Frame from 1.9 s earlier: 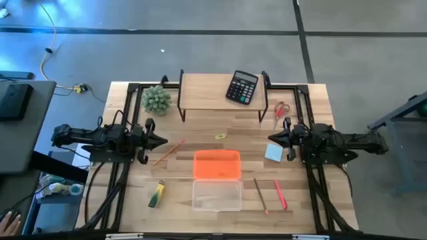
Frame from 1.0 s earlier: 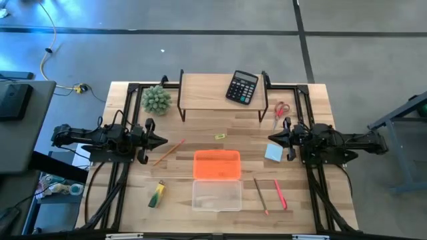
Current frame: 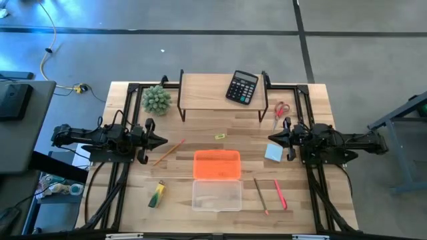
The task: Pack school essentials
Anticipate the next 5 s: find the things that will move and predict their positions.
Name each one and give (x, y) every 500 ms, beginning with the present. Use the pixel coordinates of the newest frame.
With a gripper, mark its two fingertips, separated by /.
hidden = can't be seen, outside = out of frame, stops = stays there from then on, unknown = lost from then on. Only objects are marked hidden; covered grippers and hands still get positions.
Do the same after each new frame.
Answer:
robot's right gripper: (268, 138)/(268, 138) (268, 138)/(268, 138) (267, 137)/(267, 137) (268, 137)/(268, 137) (271, 128)/(271, 128) (273, 128)/(273, 128) (279, 132)/(279, 132) (271, 154)/(271, 154) (268, 178)/(268, 178) (268, 198)/(273, 195) (263, 213)/(269, 211)

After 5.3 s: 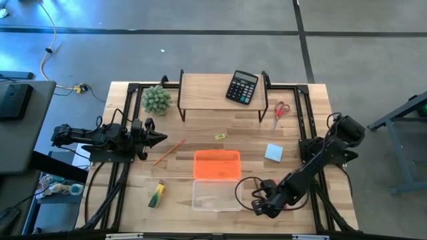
dark pencil with pink eraser: (261, 196) (261, 196) (261, 196) (261, 196) (262, 196) (259, 195) (247, 189) (224, 177) (210, 176) (213, 183) (216, 190)
robot's right gripper: (263, 211)/(269, 210) (265, 213)/(271, 210) (266, 215)/(271, 213) (271, 213)/(273, 212) (272, 212)/(273, 212) (270, 212)/(270, 212) (253, 208)/(253, 207) (227, 184)/(228, 184) (222, 193)/(222, 193) (230, 200)/(230, 200) (234, 202)/(235, 201)

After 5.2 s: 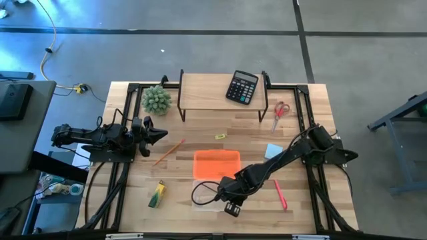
robot's left gripper: (167, 132)/(167, 133) (167, 131)/(167, 133) (167, 129)/(167, 135) (165, 125)/(165, 131) (168, 124)/(171, 130) (175, 128)/(179, 133) (180, 131)/(184, 136) (178, 135)/(183, 140) (180, 139)/(185, 143) (179, 140)/(183, 143) (181, 144)/(182, 144)
robot's right gripper: (234, 203)/(235, 202) (233, 203)/(235, 199) (223, 180)/(227, 176) (228, 160)/(232, 157) (249, 133)/(253, 130) (259, 119)/(263, 117) (264, 115)/(268, 112) (267, 115)/(271, 112) stops

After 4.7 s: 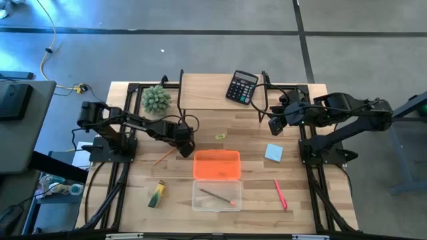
orange pencil with pink eraser: (169, 153) (167, 155) (177, 156) (196, 159) hidden (212, 196) (215, 193) (218, 191) stops
robot's left gripper: (181, 142)/(182, 144) (183, 145)/(183, 146) (196, 147)/(196, 148) (218, 163)/(218, 164) (225, 193)/(224, 194) (229, 204)/(229, 205) (229, 198)/(228, 200) (228, 194)/(226, 200) (228, 179)/(226, 184) (220, 148)/(221, 153) (197, 140)/(199, 144)
robot's right gripper: (268, 114)/(272, 111) (268, 114)/(272, 111) (268, 114)/(272, 111) (268, 114)/(272, 111) (266, 118)/(270, 116) (264, 121)/(269, 120) (264, 123)/(269, 121) (265, 124)/(269, 121) (265, 126)/(269, 124) (275, 124)/(278, 121) (287, 124)/(290, 120)

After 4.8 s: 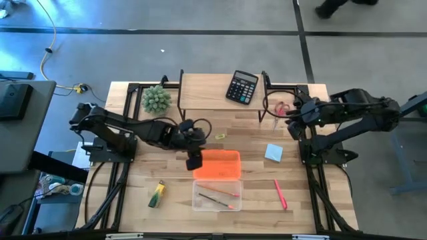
robot's left gripper: (204, 143)/(205, 148) (191, 133)/(193, 137) (190, 123)/(192, 126) (191, 119)/(192, 123) stops
robot's right gripper: (286, 122)/(289, 118) (287, 132)/(291, 129) (283, 145)/(289, 140) (277, 152)/(287, 142) (271, 157)/(277, 145) (271, 158)/(277, 146) (271, 162)/(276, 150) (276, 162)/(280, 150) (275, 162)/(278, 154) (276, 159)/(277, 157) (277, 157)/(277, 157)

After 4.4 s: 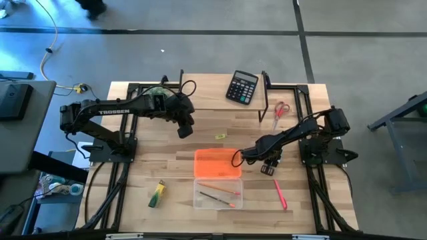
blue sticky note pad: (273, 153) hidden hidden hidden hidden (258, 164) stops
robot's left gripper: (191, 117)/(192, 120) (191, 117)/(192, 120) (191, 117)/(192, 120) (191, 117)/(192, 120) (191, 117)/(192, 121) (191, 117)/(192, 120) (191, 117)/(192, 120) (191, 117)/(193, 120) (191, 117)/(193, 120) (193, 116)/(195, 119) (199, 112)/(201, 115)
robot's right gripper: (275, 160)/(277, 157) (278, 157)/(278, 157) (276, 157)/(276, 157) (266, 160)/(267, 160) (262, 161)/(262, 161) (259, 163)/(266, 161) (256, 157)/(265, 155) (253, 159)/(266, 156) (251, 161)/(266, 157) (248, 165)/(264, 161) (250, 166)/(266, 163)

